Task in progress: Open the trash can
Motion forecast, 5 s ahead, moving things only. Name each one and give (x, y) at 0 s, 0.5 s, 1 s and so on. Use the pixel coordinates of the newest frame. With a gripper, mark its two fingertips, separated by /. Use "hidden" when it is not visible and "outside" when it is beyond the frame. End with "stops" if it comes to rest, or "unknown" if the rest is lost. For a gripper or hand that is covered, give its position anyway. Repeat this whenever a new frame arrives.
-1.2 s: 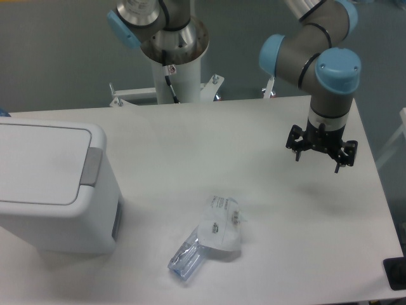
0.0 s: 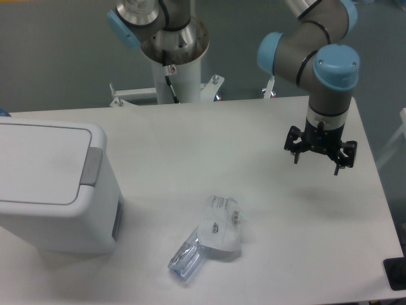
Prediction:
gripper: (333, 176)/(296, 165) (316, 182)/(276, 175) (281, 187)/(237, 182) (231, 199)/(182, 196) (171, 187)/(120, 179) (148, 187)/(99, 178) (147, 188)/(98, 180) (142, 189)/(94, 181) (142, 189)/(94, 181) (142, 187)/(93, 178) (192, 186)/(140, 182)

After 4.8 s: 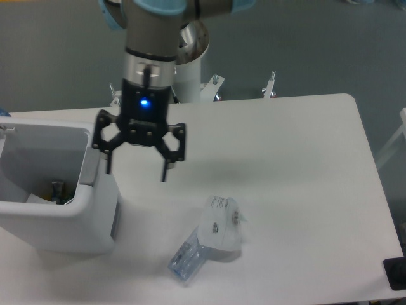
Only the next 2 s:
gripper: (155, 188)/(104, 181) (231, 186)/(180, 185) (285, 190)/(238, 188) (312, 197)/(271, 188) (313, 190)/(279, 173)

